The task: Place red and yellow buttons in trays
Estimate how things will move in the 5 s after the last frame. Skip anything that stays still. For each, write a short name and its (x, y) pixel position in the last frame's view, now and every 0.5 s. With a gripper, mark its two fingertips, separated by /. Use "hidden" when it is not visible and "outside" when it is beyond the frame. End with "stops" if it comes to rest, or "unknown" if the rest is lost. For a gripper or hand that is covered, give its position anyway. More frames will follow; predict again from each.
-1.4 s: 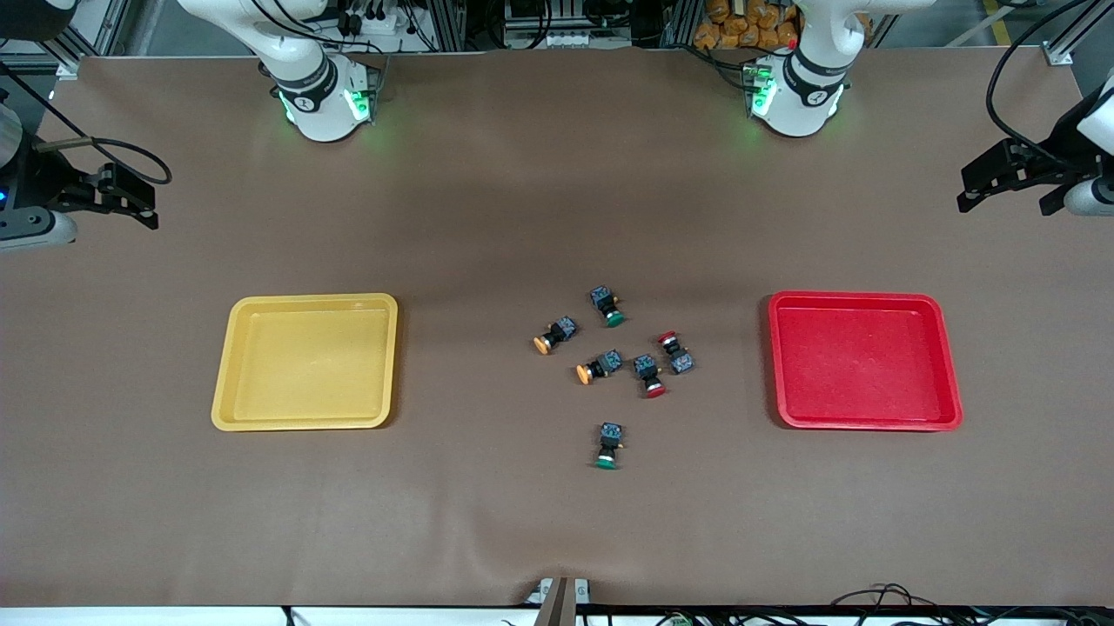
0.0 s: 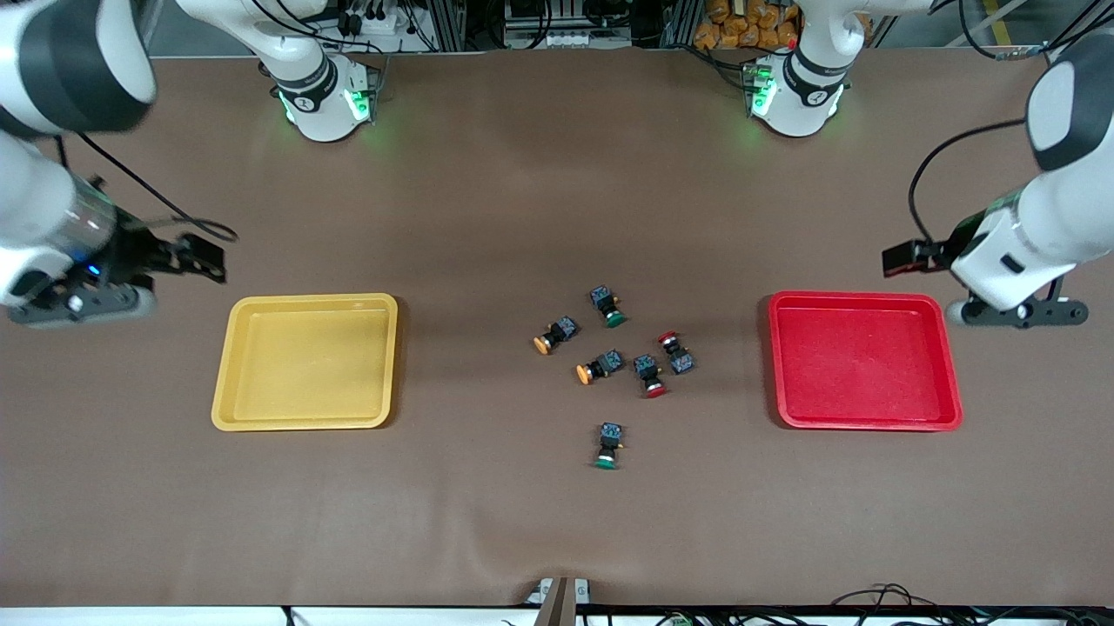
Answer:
yellow push button: (555, 334) (555, 334) (555, 334) (555, 334) (555, 334) (552, 335) (537, 340) (521, 345) (470, 351) (377, 357) (318, 358)
red push button: (675, 353) (675, 353) (675, 353) (675, 353) (675, 353) (675, 353) (675, 353) (675, 353) (681, 353) (694, 354) (745, 363)
robot's left gripper: (887, 272)/(953, 272) (829, 342)/(885, 330) (761, 370)/(808, 349) (686, 372)/(729, 348) (671, 372)/(712, 351) (658, 366)/(698, 346) (661, 367)/(697, 349) (664, 367)/(695, 352) (670, 366)/(687, 357) (674, 368)/(691, 360) (737, 384)/(756, 376)
robot's right gripper: (156, 287)/(222, 278) (250, 318)/(309, 323) (352, 326)/(403, 346) (454, 330)/(493, 359) (510, 323)/(543, 354) (535, 332)/(565, 362) (550, 341)/(560, 352) (527, 344)/(538, 355) (460, 366)/(474, 376) (355, 372)/(372, 376) (307, 368)/(323, 367)

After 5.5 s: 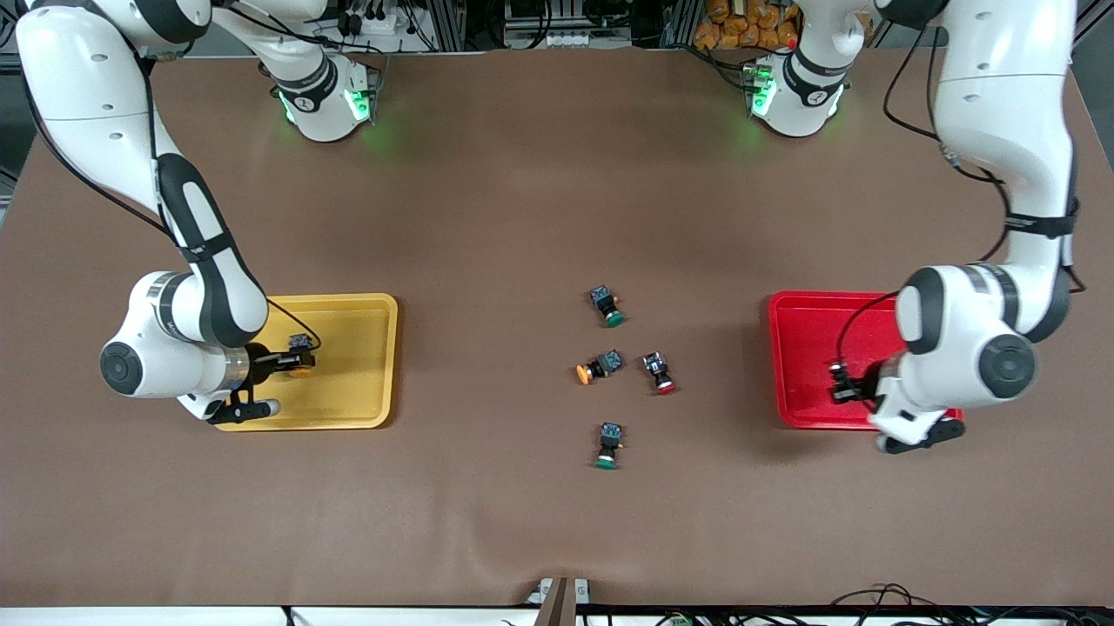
yellow push button: (599, 367) (599, 367) (599, 367) (599, 367) (599, 367) (599, 367) (599, 367) (599, 367) (599, 367) (593, 370) (535, 373)
red push button: (842, 381) (857, 383) (872, 384) hidden (872, 384) (872, 384) (872, 384) (872, 384) (872, 384) (872, 384) hidden
red push button: (658, 372) (658, 372) (658, 372) (658, 372) (658, 372) (658, 372) (658, 372) (657, 373) (674, 380) (735, 381) (805, 379)
robot's left gripper: (834, 394)/(854, 389) (872, 390)/(892, 385) (854, 396)/(897, 388) (776, 403)/(820, 387) (691, 396)/(731, 375) (648, 389)/(687, 368) (643, 387)/(679, 368) (652, 383)/(666, 376) (672, 392)/(686, 385) (734, 393)/(750, 387) (800, 391)/(816, 388)
robot's right gripper: (293, 364)/(312, 361) (285, 364)/(324, 358) (338, 363)/(378, 371) (432, 349)/(471, 370) (499, 355)/(532, 384) (545, 350)/(574, 381) (563, 352)/(589, 384) (573, 354)/(598, 387) (582, 365)/(597, 383) (578, 370)/(590, 384) (517, 375)/(531, 389)

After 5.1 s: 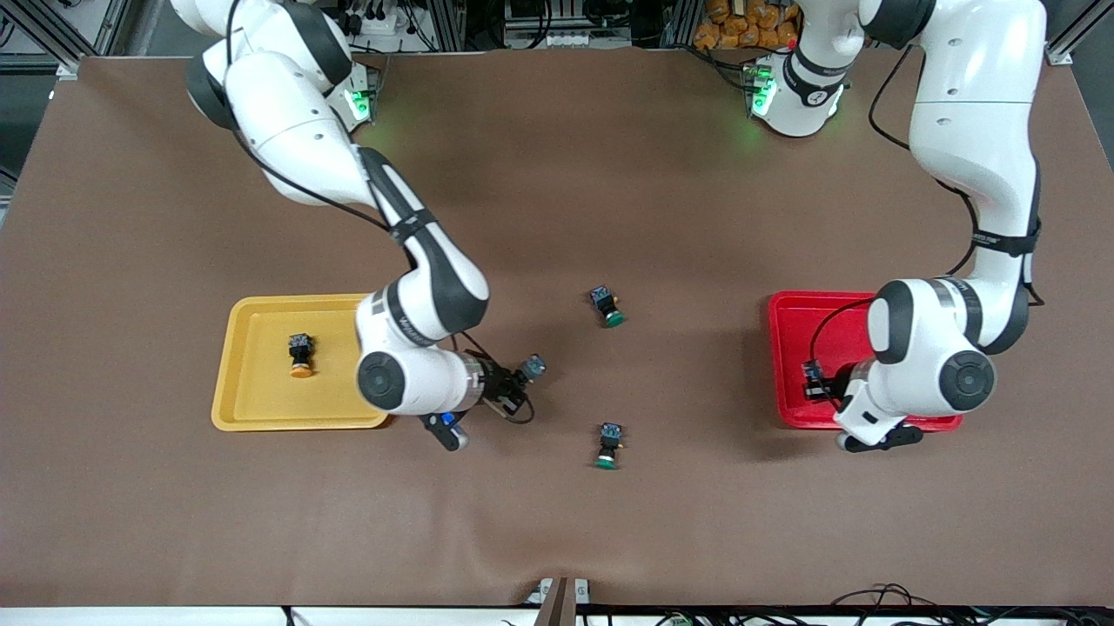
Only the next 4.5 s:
yellow push button: (526, 374) (466, 366) (405, 359) (368, 358) stops
robot's left gripper: (807, 390)/(823, 388) (825, 388)/(847, 386) (820, 394)/(865, 390) (850, 375)/(903, 373) (905, 319)/(966, 319) (908, 290)/(973, 292) (886, 276)/(951, 279) (912, 282)/(981, 285) (911, 274)/(985, 277) (903, 261)/(975, 264)
robot's right gripper: (508, 375)/(522, 388) (440, 367)/(458, 375) (384, 369)/(404, 372) (358, 375)/(375, 374) (347, 372)/(367, 369) (334, 374)/(374, 368) (319, 376)/(361, 367) (277, 373)/(323, 362) (212, 324)/(269, 311) (170, 263)/(233, 251)

